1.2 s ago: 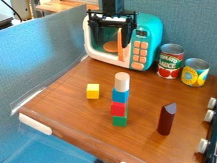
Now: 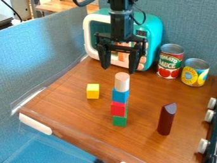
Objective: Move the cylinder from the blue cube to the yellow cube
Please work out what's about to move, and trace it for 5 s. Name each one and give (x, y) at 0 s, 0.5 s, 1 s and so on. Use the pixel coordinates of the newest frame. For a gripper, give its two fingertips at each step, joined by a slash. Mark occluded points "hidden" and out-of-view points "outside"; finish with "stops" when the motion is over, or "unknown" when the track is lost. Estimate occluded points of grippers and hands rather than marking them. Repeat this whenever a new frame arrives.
light wooden cylinder: (122, 82) (122, 82) (122, 82) (123, 82) (108, 63) (91, 61) (85, 70) (91, 75) (92, 79) (92, 82) (91, 82)
black robot gripper: (105, 69)/(132, 73) (108, 77)/(133, 83) (111, 86)/(135, 92) (113, 86)/(131, 91) (99, 69)/(116, 71) (82, 68)/(99, 68) (78, 77)/(93, 77) (84, 81)/(99, 81) (85, 85)/(99, 85) (85, 88)/(99, 89) (84, 88)/(99, 88)

